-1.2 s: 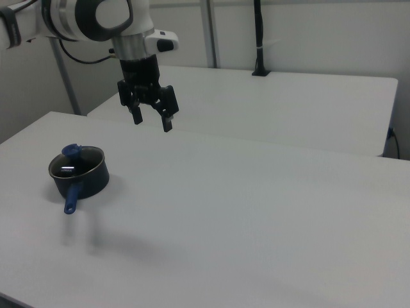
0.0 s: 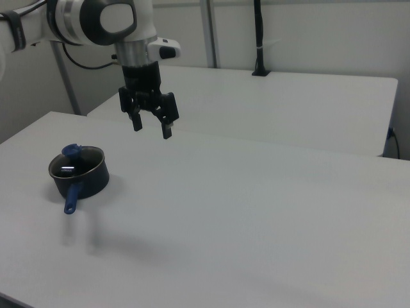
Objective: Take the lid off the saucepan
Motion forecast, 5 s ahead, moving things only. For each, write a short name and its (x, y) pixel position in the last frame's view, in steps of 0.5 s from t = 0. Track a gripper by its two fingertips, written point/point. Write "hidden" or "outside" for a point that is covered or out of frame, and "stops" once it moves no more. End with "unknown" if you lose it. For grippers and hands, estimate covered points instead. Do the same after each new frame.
glass lid with blue knob: (77, 161) (77, 161) (77, 161) (77, 161) (77, 161) (77, 161) (77, 161) (76, 161) (77, 159) (91, 156) (119, 151)
gripper: (168, 138)/(141, 131) (169, 143)/(142, 136) (160, 137)/(132, 131) (116, 129)/(90, 124) (92, 144)/(70, 139) (81, 149)/(60, 144) (82, 153)/(61, 148) (82, 156)/(65, 152) (82, 155)/(68, 152) (82, 148)/(67, 145) (92, 135)/(77, 132)

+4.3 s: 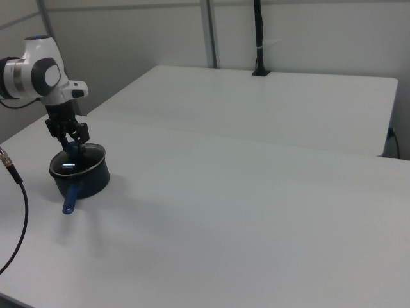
glass lid with blue knob: (78, 158) (106, 153) (134, 148) (161, 154) (187, 171) (192, 184) (198, 198) (200, 204) stops
gripper: (83, 153)/(69, 150) (83, 141)/(68, 138) (119, 135)/(103, 132) (178, 145)/(160, 140) (195, 166)/(178, 161) (206, 185)/(188, 180) (208, 198)/(191, 193) (208, 198)/(191, 194) (210, 199)/(188, 193) (204, 179)/(178, 172) (174, 146)/(147, 140)

